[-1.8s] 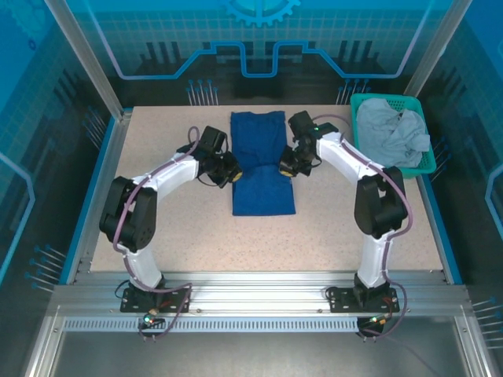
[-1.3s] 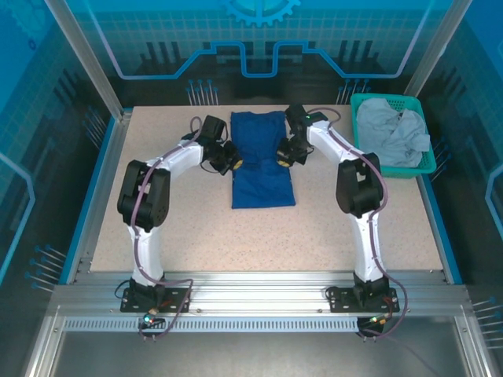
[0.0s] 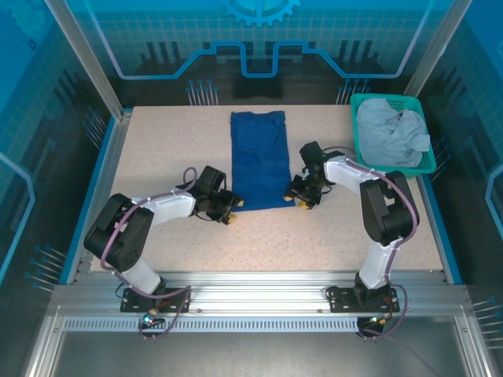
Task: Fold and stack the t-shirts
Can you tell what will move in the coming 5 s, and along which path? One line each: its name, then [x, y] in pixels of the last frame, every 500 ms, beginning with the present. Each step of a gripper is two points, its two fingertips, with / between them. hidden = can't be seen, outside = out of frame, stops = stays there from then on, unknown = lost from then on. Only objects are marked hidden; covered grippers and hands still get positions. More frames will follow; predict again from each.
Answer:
blue printed t-shirt: [261, 162] [261, 162] [260, 161] [259, 190] [258, 211] [257, 210] [255, 204] [250, 193] [248, 186] stops
robot's left gripper: [234, 217]/[241, 206] [234, 216]/[240, 206] [237, 207]/[237, 207] [229, 227]/[229, 227] [229, 266]/[229, 266] [222, 225]/[222, 224] [220, 190]/[220, 190] [221, 168]/[221, 168] [219, 163]/[224, 155] [219, 168]/[222, 163] [226, 167]/[229, 162]
robot's right gripper: [288, 200]/[299, 206] [290, 206]/[292, 207] [289, 206]/[289, 206] [289, 234]/[289, 234] [301, 268]/[301, 268] [297, 224]/[297, 224] [288, 190]/[288, 190] [276, 169]/[276, 169] [272, 155]/[280, 159] [269, 167]/[272, 169] [266, 173]/[271, 176]

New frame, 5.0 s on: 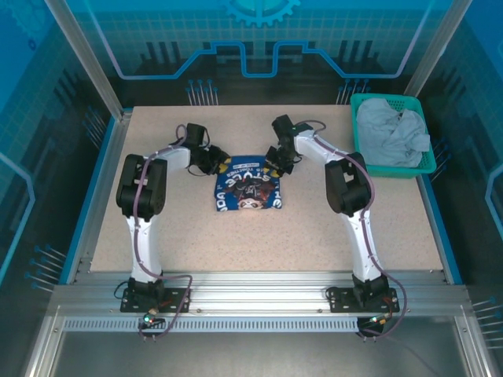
blue printed t-shirt: [248, 183] [246, 181] [244, 180] [217, 164] [189, 145] [189, 145] [185, 143] [169, 132] [163, 130] stops
robot's left gripper: [226, 167]/[229, 162] [245, 163]/[251, 153] [252, 192]/[256, 184] [212, 169]/[216, 161] [174, 139]/[178, 132] [196, 134]/[200, 126] [201, 149]/[203, 142] [178, 135]/[180, 128] [176, 128]/[184, 108] [151, 172]/[166, 149] [145, 207]/[172, 198]
robot's right gripper: [266, 173]/[271, 176] [273, 159]/[282, 164] [296, 179]/[305, 185] [308, 191]/[316, 197] [311, 191]/[319, 197] [312, 194]/[321, 200] [313, 193]/[321, 200] [313, 196]/[322, 203] [314, 168]/[324, 176] [320, 165]/[341, 178] [340, 208]/[370, 212]

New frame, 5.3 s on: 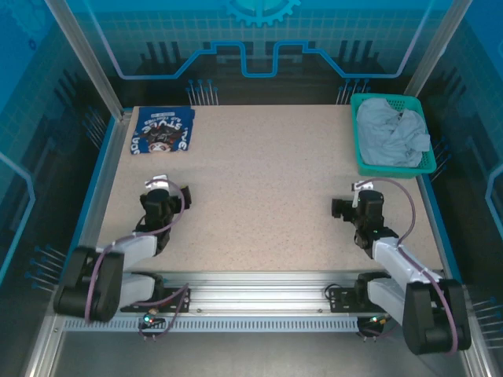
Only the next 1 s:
robot's left gripper: [153, 193]/[181, 188] [154, 183]/[181, 179] [158, 176]/[184, 173]
robot's right gripper: [339, 201]/[367, 202] [335, 180]/[361, 180] [325, 176]/[351, 172]

